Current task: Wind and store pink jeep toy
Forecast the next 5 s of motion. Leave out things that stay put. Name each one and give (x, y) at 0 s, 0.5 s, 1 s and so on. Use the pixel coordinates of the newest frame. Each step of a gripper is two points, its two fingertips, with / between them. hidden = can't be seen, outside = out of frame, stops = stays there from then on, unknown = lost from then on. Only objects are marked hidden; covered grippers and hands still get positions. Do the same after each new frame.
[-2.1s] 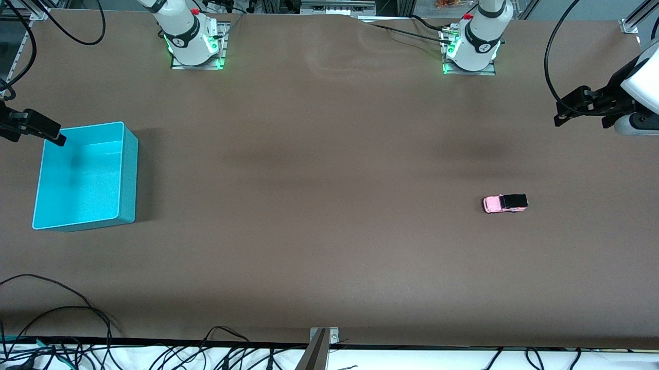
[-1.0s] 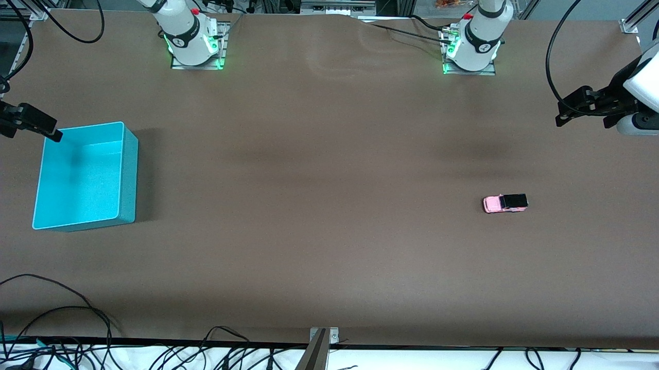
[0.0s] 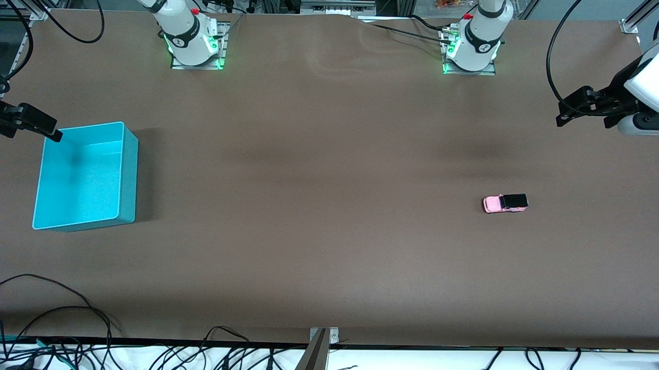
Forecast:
robot's left gripper: (560, 121)/(603, 123) (559, 122)/(603, 124) (563, 123)/(607, 124) (563, 124)/(606, 125) (555, 136)/(595, 137) (532, 159)/(568, 159) (522, 171)/(555, 171) (509, 184)/(538, 183) (500, 181)/(528, 180) (498, 176)/(525, 188) (500, 171)/(517, 193)

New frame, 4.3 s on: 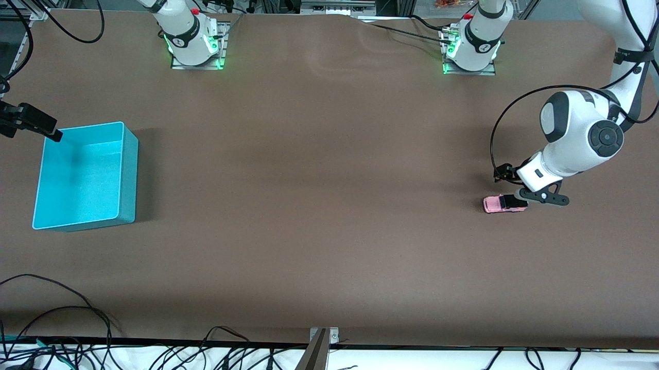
pink toy jeep with black roof: (506, 203) (506, 203) (506, 203) (506, 203) (505, 201) (505, 200) (505, 201) (502, 200) (505, 200) (515, 199) (529, 198)
robot's left gripper: (497, 179)/(525, 185) (499, 172)/(520, 191) (504, 176)/(516, 202) (506, 183)/(510, 209) (508, 184)/(513, 209) (508, 192)/(510, 206) (508, 194)/(510, 208) (505, 194)/(507, 208) (507, 194)/(508, 207) (519, 193)/(521, 207) (532, 192)/(535, 206)

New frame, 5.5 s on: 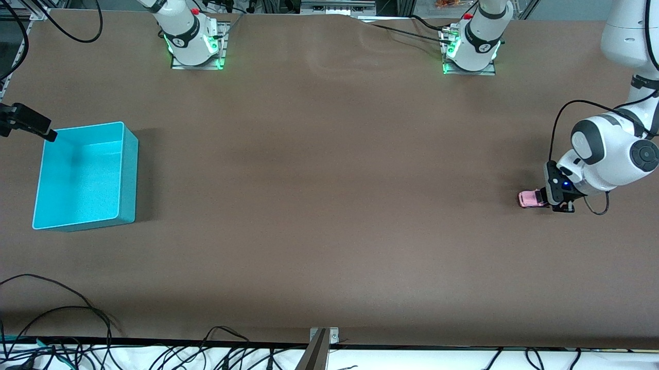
pink toy jeep with black roof: (541, 197) (552, 196) (551, 196) (543, 196) (518, 198) (473, 199) (420, 201) (362, 202) (310, 202) (271, 202) (256, 202)
robot's left gripper: (544, 192)/(546, 205) (556, 191)/(558, 204) (555, 189)/(558, 204) (553, 183)/(556, 209) (571, 181)/(574, 209) (588, 181)/(601, 213) (594, 183)/(616, 214) (600, 181)/(626, 212) (596, 176)/(631, 204) (576, 161)/(615, 185) (561, 139)/(602, 158)
robot's right gripper: (10, 133)/(53, 138) (10, 133)/(53, 138) (10, 133)/(53, 138) (10, 133)/(53, 138) (9, 133)/(52, 138) (9, 133)/(52, 138) (9, 133)/(52, 138) (9, 133)/(52, 138) (5, 132)/(48, 138) outside/(39, 136) outside/(39, 135)

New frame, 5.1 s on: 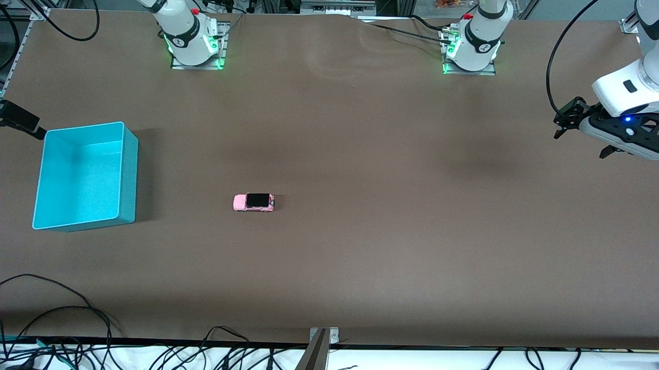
robot's left gripper: (559, 136)/(600, 153) (559, 134)/(601, 151) (561, 126)/(604, 139) (560, 118)/(603, 126) (561, 109)/(604, 114) (560, 106)/(603, 111) (556, 113)/(598, 119) (562, 118)/(605, 122) (571, 118)/(615, 122) (569, 121)/(612, 125) (568, 122)/(611, 126)
robot's right gripper: outside/(42, 135) (15, 130)/(57, 134) (45, 131)/(87, 132) (80, 141)/(117, 140) (124, 153)/(158, 140) (178, 166)/(202, 144) (208, 192)/(222, 166) (239, 202)/(248, 176) (242, 207)/(248, 181) (251, 217)/(257, 191) (255, 221)/(260, 196)

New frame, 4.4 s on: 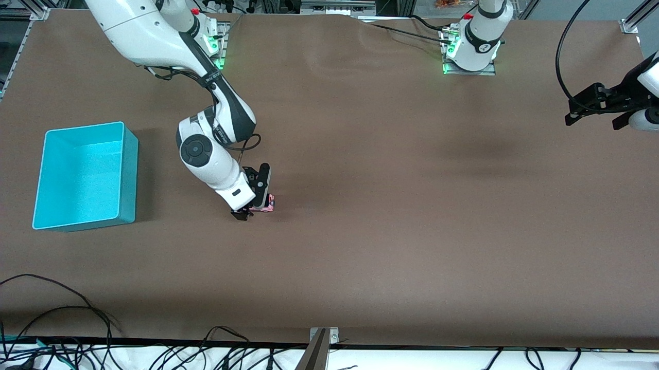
pink toy jeep with black roof: (254, 202) (254, 204) (254, 205) (248, 201) (206, 188) (165, 171) (124, 161) (99, 155) (90, 151) (93, 150) (97, 152)
robot's right gripper: (250, 215)/(256, 189) (254, 221)/(260, 195) (257, 217)/(260, 201) (249, 210)/(254, 196) (205, 195)/(213, 181) (162, 180)/(171, 165) (121, 170)/(127, 155) (102, 163)/(104, 148) (98, 156)/(98, 141) (100, 155)/(100, 141) (106, 161)/(106, 147)

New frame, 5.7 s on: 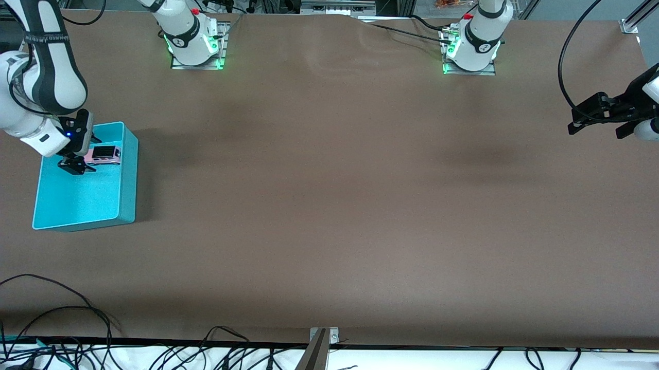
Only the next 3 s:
robot's right gripper: (92, 170)/(97, 144) (90, 175)/(105, 147) (73, 169)/(100, 145) (56, 159)/(91, 145) (12, 133)/(54, 131) (29, 126)/(72, 125) (30, 120)/(73, 120)

